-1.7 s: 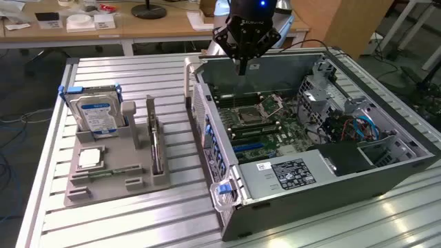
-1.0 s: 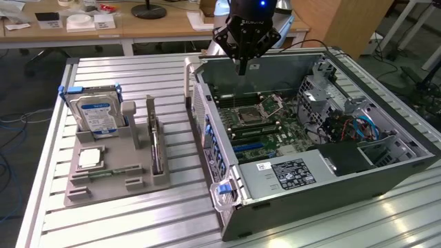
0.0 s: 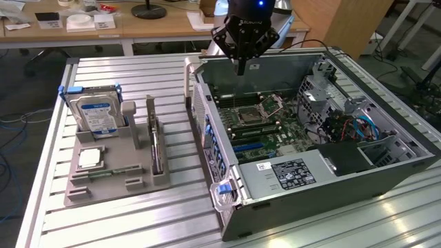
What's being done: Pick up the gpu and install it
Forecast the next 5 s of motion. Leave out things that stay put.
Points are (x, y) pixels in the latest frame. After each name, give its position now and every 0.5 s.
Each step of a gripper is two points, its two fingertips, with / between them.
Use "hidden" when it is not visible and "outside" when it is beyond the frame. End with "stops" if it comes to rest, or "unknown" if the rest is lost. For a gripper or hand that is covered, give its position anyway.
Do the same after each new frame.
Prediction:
black two-finger gripper: (239, 74)/(242, 74) (234, 75)/(237, 75) (228, 76)/(232, 76) (224, 76)/(227, 76) (219, 76)/(223, 76) (214, 76)/(217, 76) (210, 77)/(213, 77) (206, 77)/(209, 77) (201, 77)/(204, 77) (196, 78)/(199, 78) (192, 78)/(196, 78)

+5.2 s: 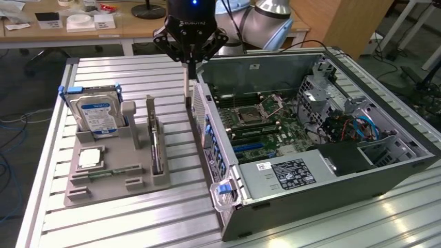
black two-finger gripper: (191, 79)/(194, 79) (187, 79)/(191, 79) (184, 79)/(187, 79) (180, 79)/(184, 79) (177, 79)/(181, 79) (174, 80)/(178, 80) (171, 80)/(175, 80) (168, 80)/(172, 80) (165, 81)/(169, 81) (162, 81)/(167, 81) (160, 81)/(164, 81)

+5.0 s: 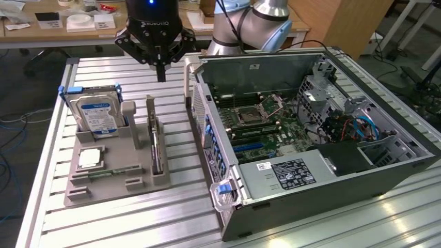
black two-finger gripper: (160, 81)/(164, 81) (156, 82)/(161, 81) (152, 82)/(156, 82) (147, 83)/(152, 82) (144, 83)/(148, 82) (140, 83)/(144, 83) (137, 84)/(141, 83) (134, 84)/(138, 83) (133, 84)/(138, 83) (132, 84)/(139, 83) (129, 84)/(142, 83)

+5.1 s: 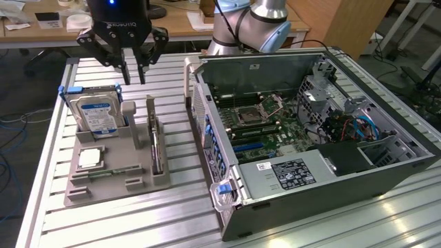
black two-finger gripper: (128, 84)/(143, 83) (124, 84)/(147, 82) (118, 83)/(152, 81) (119, 85)/(152, 83) (119, 86)/(153, 84) (120, 86)/(153, 84) (120, 87)/(153, 85) stops

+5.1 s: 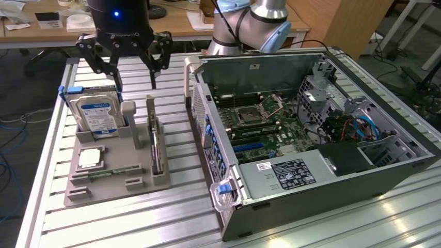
black two-finger gripper: (121, 90)/(154, 88) (121, 91)/(154, 89) (121, 93)/(154, 90) (121, 96)/(154, 93) (122, 98)/(155, 95) (122, 100)/(155, 97) (123, 103)/(156, 100) (123, 105)/(156, 102) (123, 106)/(156, 103) stops

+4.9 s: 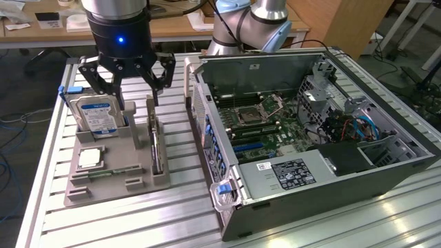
black two-finger gripper: (123, 110)/(156, 105) (123, 112)/(156, 107) (124, 113)/(157, 108) (124, 114)/(157, 110) (124, 116)/(157, 112) (124, 117)/(157, 113) (124, 118)/(157, 114) (125, 119)/(158, 115) (125, 120)/(158, 116) stops

